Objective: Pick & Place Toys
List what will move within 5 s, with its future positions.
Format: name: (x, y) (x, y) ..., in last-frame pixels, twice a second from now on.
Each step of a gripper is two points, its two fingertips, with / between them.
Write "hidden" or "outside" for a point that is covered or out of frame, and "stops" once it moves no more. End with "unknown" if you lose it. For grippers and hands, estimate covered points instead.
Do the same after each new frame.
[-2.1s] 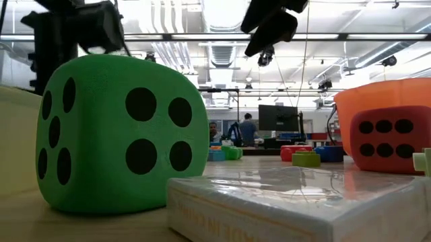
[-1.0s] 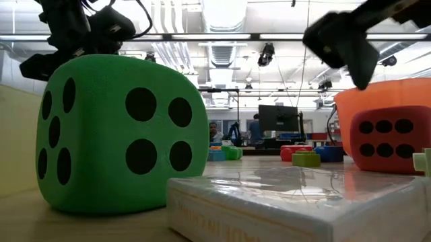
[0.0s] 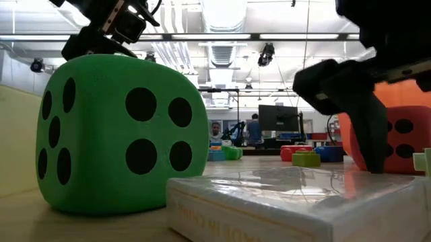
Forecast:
pale green toy block: (430, 162) (424, 157) (374, 77) hidden hidden (212, 4) (207, 3) (200, 1) (199, 1) (199, 1) (195, 1)
robot's left gripper: (136, 56)/(154, 26) (134, 52)/(153, 21) (146, 32)/outside outside outside (192, 10)/outside (196, 13)/outside (198, 15)/outside (200, 6)/outside (200, 6)/outside (201, 1)/outside
robot's right gripper: outside/(376, 191) outside/(415, 202) (413, 107)/(384, 114) outside outside (213, 8)/(214, 11) (202, 6)/(204, 9) (200, 8)/(203, 11) (199, 8)/(201, 12) (198, 4)/(201, 8) (196, 1)/(202, 10)

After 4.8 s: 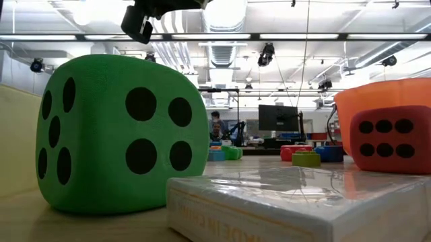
robot's left gripper: (201, 2)/outside (200, 1)/outside (122, 64)/(132, 54) (59, 106)/(71, 104) (44, 125)/(56, 123) (26, 141)/(40, 140) (21, 159)/(36, 158) (13, 159)/(40, 158) (19, 150)/(49, 147) (44, 103)/(66, 97) (80, 69)/(97, 57)
robot's right gripper: (198, 5)/(201, 8) outside/(204, 11) (221, 14)/(227, 26) (221, 18)/(230, 29) (221, 18)/(230, 29) (220, 19)/(229, 29) (221, 19)/(230, 30) (221, 19)/(230, 30) (229, 29)/(240, 39) (289, 75)/(273, 84) (321, 146)/(297, 144)

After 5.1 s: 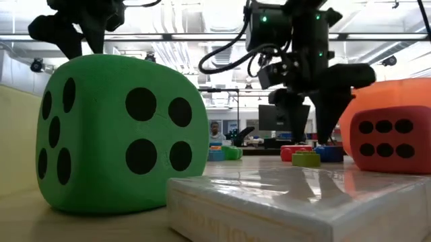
olive green toy block: (306, 159) (306, 159) (287, 127) (256, 74) (224, 21) (205, 1) (199, 1) (199, 0) (183, 4) hidden hidden
robot's left gripper: (81, 69)/(98, 57) (94, 51)/(111, 34) (102, 45)/(118, 26) (113, 42)/(129, 22) (186, 8)/outside (191, 9)/outside (191, 9)/outside outside outside (110, 61)/(115, 58) (89, 108)/(95, 106)
robot's right gripper: (321, 151)/(299, 149) (323, 167)/(301, 165) (310, 172)/(301, 171) (284, 115)/(280, 117) (222, 7)/(223, 15) (190, 2)/(193, 10) outside/(195, 4) outside/(197, 9) outside/(202, 7) (215, 1)/(219, 20) (218, 0)/(221, 20)

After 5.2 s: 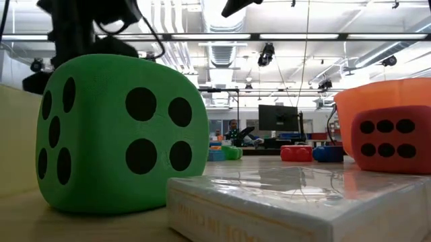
robot's left gripper: (83, 126)/(90, 124) (68, 145)/(75, 144) (62, 151)/(69, 150) (52, 154)/(68, 151) (45, 149)/(70, 143) (73, 99)/(92, 84) (89, 79)/(106, 61) (90, 79)/(106, 61) (90, 79)/(106, 61) (95, 75)/(111, 56) (97, 74)/(113, 54)
robot's right gripper: (223, 4)/(225, 23) (225, 5)/(227, 24) (225, 5)/(227, 24) (225, 5)/(227, 24) outside/(228, 22) (307, 51)/(290, 69) (380, 63)/(338, 79) outside/(381, 84) outside/(385, 110) outside/(374, 124) (424, 151)/(383, 139)

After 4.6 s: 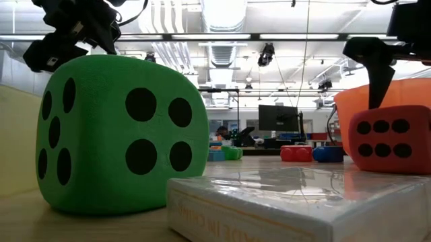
red foam die: (392, 140) (391, 139) (383, 134) (351, 86) (299, 36) (255, 4) (230, 0) hidden hidden hidden hidden
robot's left gripper: (95, 75)/(111, 56) (97, 73)/(113, 54) (99, 71)/(116, 51) (108, 66)/(123, 44) (169, 17)/outside outside outside outside outside outside outside
robot's right gripper: (430, 145)/(373, 128) (420, 150)/(388, 140) (401, 126)/(381, 122) (351, 70)/(345, 70) (296, 18)/(296, 21) outside outside outside outside outside outside

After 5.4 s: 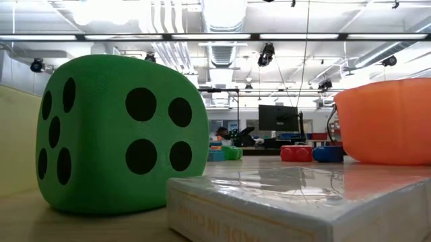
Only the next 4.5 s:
red foam die: hidden (192, 0) (156, 35) (127, 63) hidden hidden hidden hidden hidden hidden
robot's left gripper: outside outside (142, 18)/(148, 14) (123, 60)/(130, 58) (119, 82)/(125, 83) (112, 101)/(118, 103) (105, 113)/(112, 114) (102, 116)/(109, 119) stops

